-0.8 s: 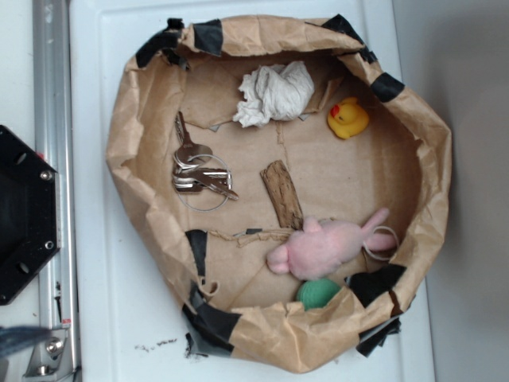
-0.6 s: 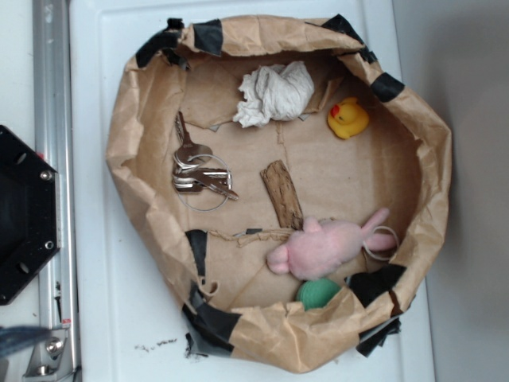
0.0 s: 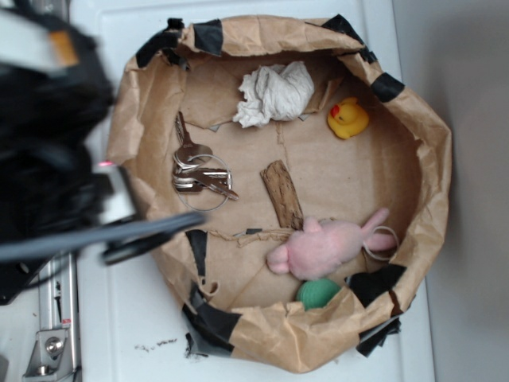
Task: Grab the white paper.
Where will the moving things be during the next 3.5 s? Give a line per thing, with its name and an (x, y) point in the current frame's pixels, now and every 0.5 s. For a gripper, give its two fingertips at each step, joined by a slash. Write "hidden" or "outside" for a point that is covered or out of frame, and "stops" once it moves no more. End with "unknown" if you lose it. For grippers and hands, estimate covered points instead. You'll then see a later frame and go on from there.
robot's right gripper: (101, 97)/(129, 203) (221, 111)/(280, 175) (236, 142)/(306, 174) (252, 108)/(316, 140) (252, 105)/(316, 135) (254, 104)/(316, 134) (269, 100)/(307, 119) (284, 108)/(302, 124)

